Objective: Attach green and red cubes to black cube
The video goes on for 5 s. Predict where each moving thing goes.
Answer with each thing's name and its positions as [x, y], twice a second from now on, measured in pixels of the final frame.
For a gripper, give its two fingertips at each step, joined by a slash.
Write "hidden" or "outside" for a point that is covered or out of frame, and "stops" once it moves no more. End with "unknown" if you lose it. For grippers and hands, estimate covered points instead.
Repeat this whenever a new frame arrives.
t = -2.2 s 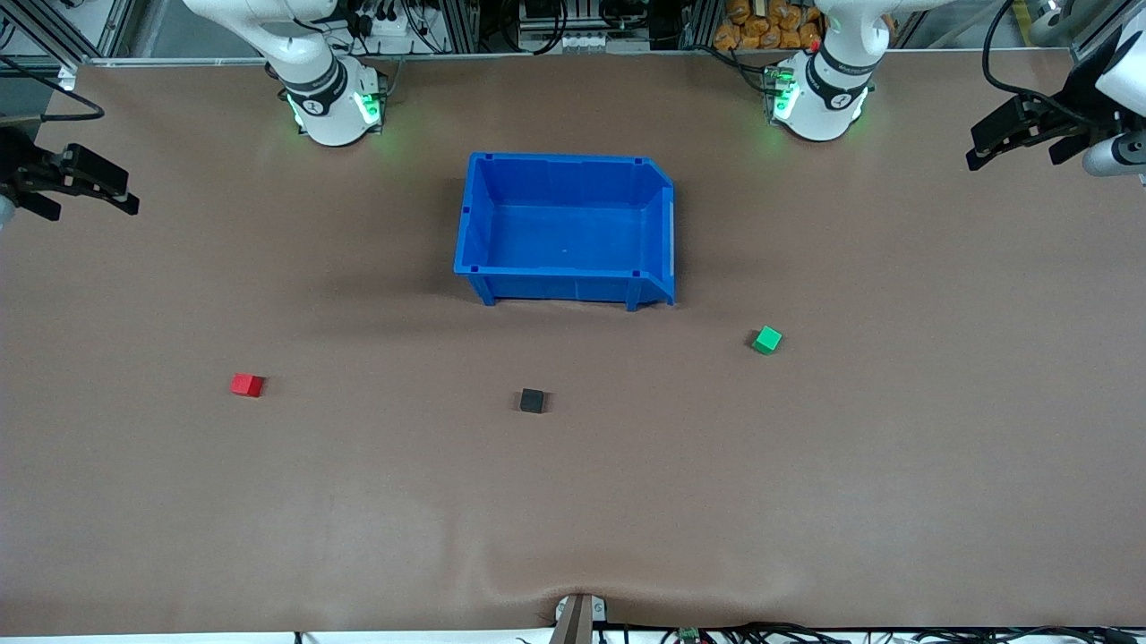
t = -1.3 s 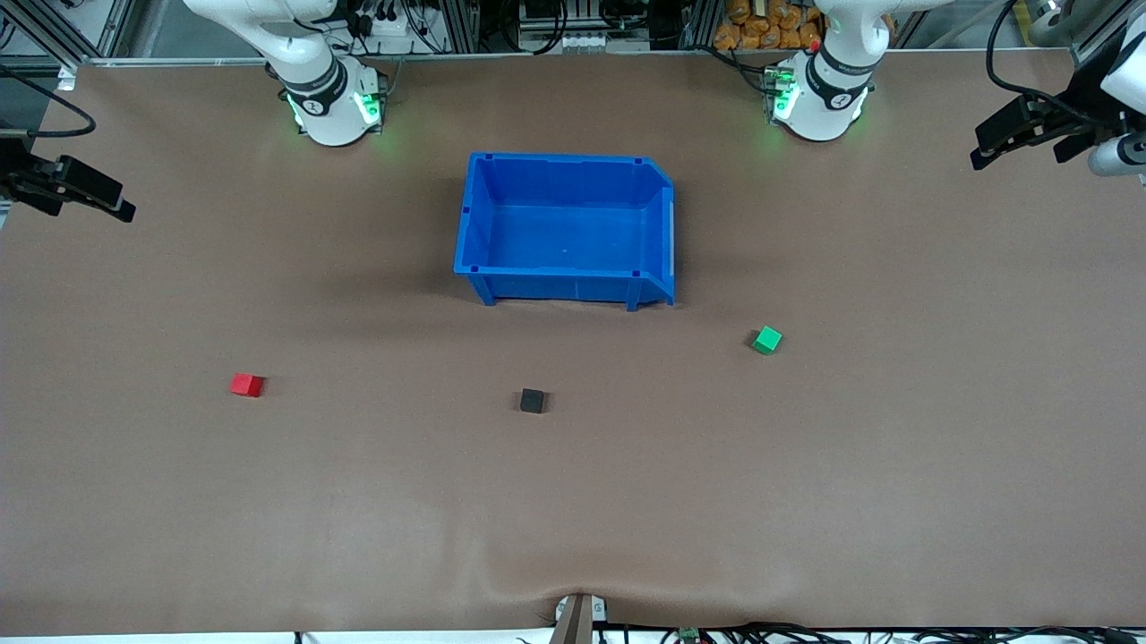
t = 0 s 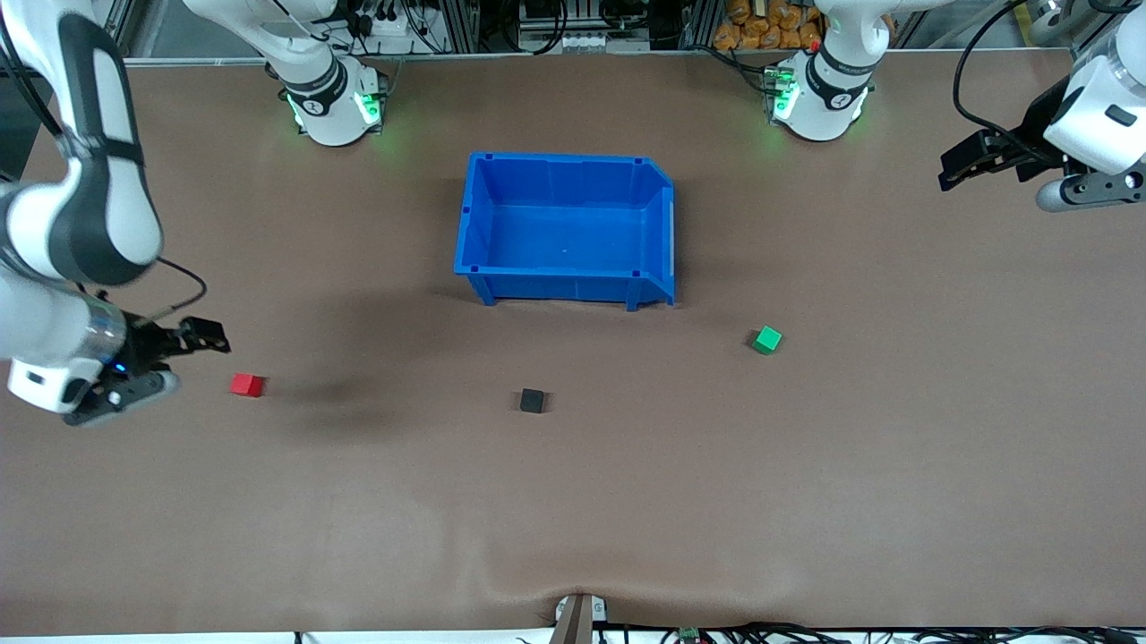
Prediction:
robot's left gripper: [948, 190]/[1021, 180] [935, 197]/[1006, 187] [895, 230]/[961, 217] [862, 267]/[920, 252] [826, 298]/[877, 280] [801, 323]/[842, 296] [782, 339]/[812, 304] [786, 359]/[807, 320] [776, 365]/[793, 325] [774, 362]/[788, 328] [770, 356]/[781, 332]
robot's right gripper: [174, 372]/[228, 348] [204, 388]/[245, 353] [208, 401]/[248, 369] [216, 386]/[259, 367] [205, 374]/[251, 374] [219, 371]/[263, 376] [219, 377]/[264, 382] [230, 378]/[260, 381] [233, 378]/[260, 381] stops

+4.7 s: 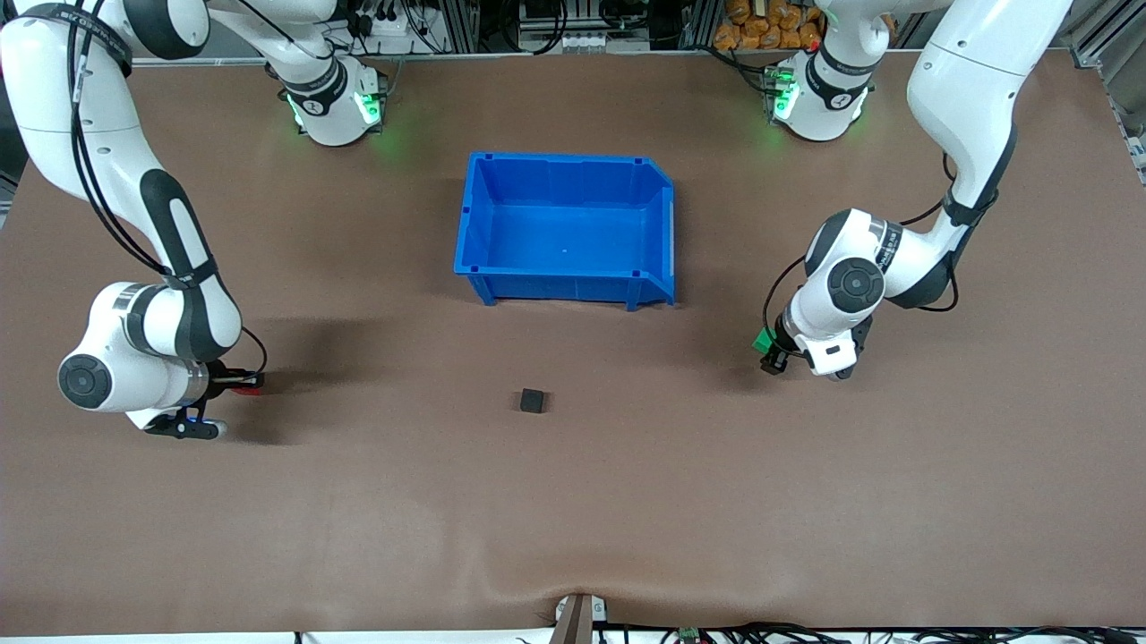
red cube: [247, 385] [241, 395] [227, 411] [223, 431] [268, 432] [313, 425] hidden hidden hidden hidden hidden
green cube: [766, 340] [765, 342] [759, 354] [733, 379] [705, 393] [670, 397] [626, 404] [597, 409] [581, 407] [568, 402] [560, 400]
robot's left gripper: [771, 360]/[785, 329] [771, 353]/[778, 336] [772, 364]/[778, 347] [745, 390]/[747, 371] [722, 406]/[721, 385] [685, 409]/[682, 388] [632, 410]/[629, 389] [611, 419]/[608, 398] [583, 412]/[583, 392] [574, 411]/[574, 392] [568, 408]/[568, 390]
robot's right gripper: [240, 374]/[259, 376] [236, 381]/[255, 377] [214, 408]/[231, 395] [197, 435]/[210, 416] [266, 450]/[273, 428] [315, 445]/[318, 423] [339, 442]/[340, 420] [367, 434]/[372, 413] [386, 429]/[391, 408] [400, 429]/[405, 408] [400, 429]/[404, 408]

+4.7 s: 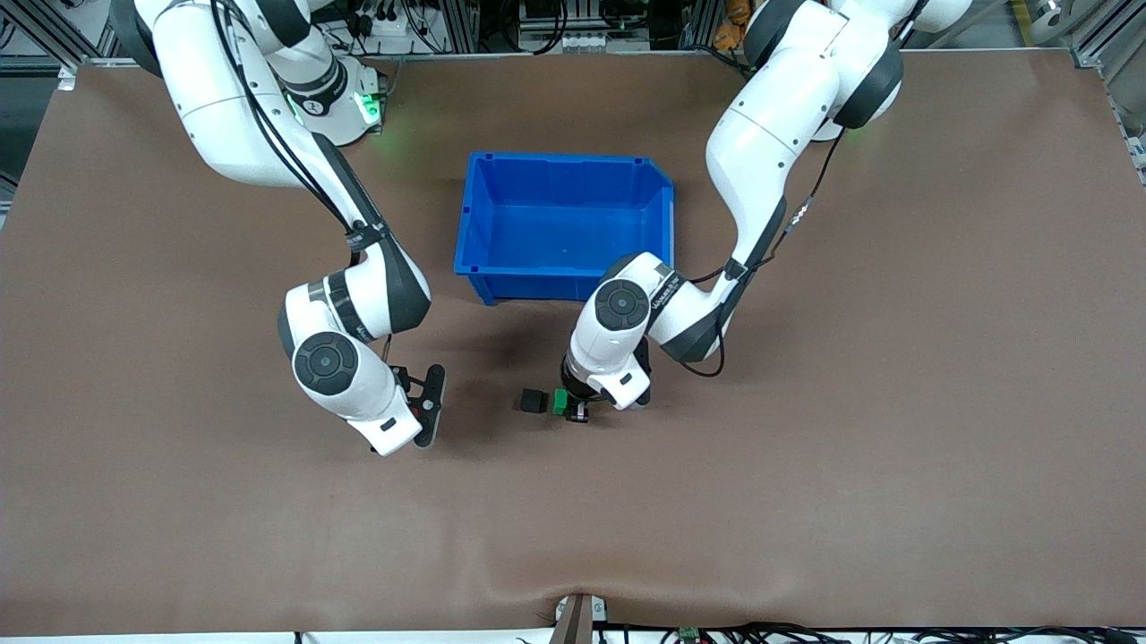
robot's left gripper: [573, 410]/[573, 391] [565, 409]/[566, 390] [562, 410]/[563, 392] [558, 412]/[559, 393] [559, 410]/[559, 392] [562, 403]/[562, 384] [571, 394]/[570, 374] [561, 388]/[560, 366] [558, 405]/[557, 358] [596, 407]/[600, 354] [688, 347]/[715, 289]
robot's right gripper: [401, 429]/[405, 407] [393, 430]/[398, 409] [391, 431]/[396, 410] [392, 431]/[396, 410] [414, 422]/[420, 402] [444, 409]/[450, 389] [449, 407]/[455, 387] [463, 403]/[469, 383] [465, 402]/[471, 383] [492, 387]/[498, 368] [502, 388]/[508, 369]

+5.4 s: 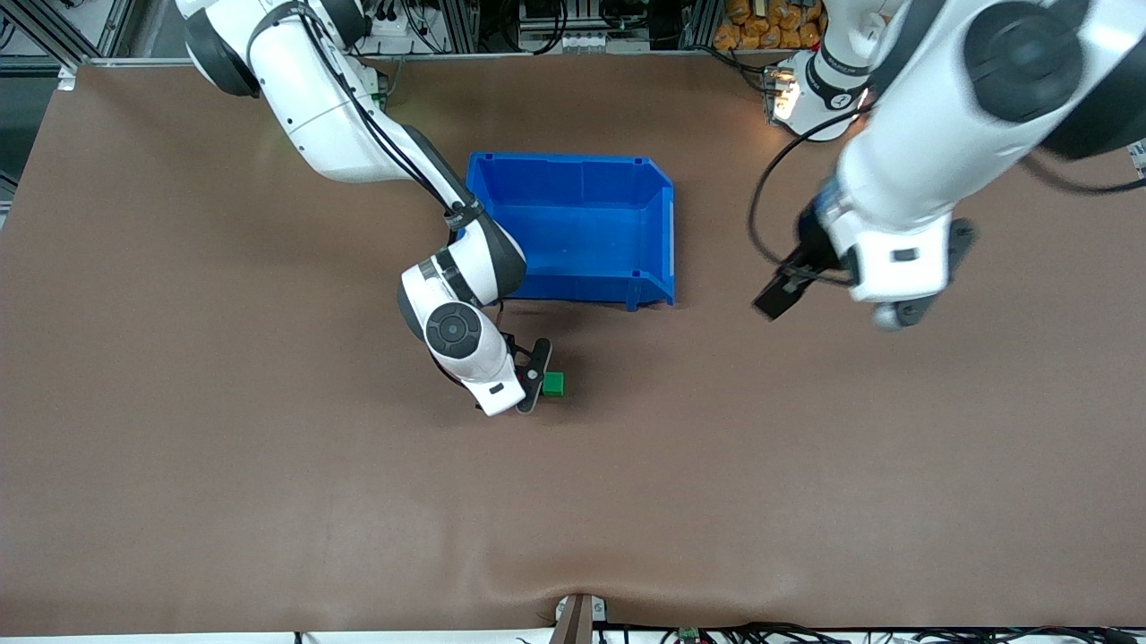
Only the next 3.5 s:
robot's left gripper: [766, 307]/[807, 252] [910, 250]/[971, 209] [982, 221]/[1056, 194] [977, 208]/[1054, 189] [940, 188]/[1014, 176] [913, 166]/[987, 159] [945, 161]/[1022, 157] [948, 161]/[1025, 157]
robot's right gripper: [502, 388]/[508, 370] [497, 398]/[510, 358] [476, 417]/[493, 372] [346, 463]/[381, 417] [213, 409]/[262, 362] [96, 359]/[162, 336] [49, 248]/[122, 243] [70, 203]/[140, 209]

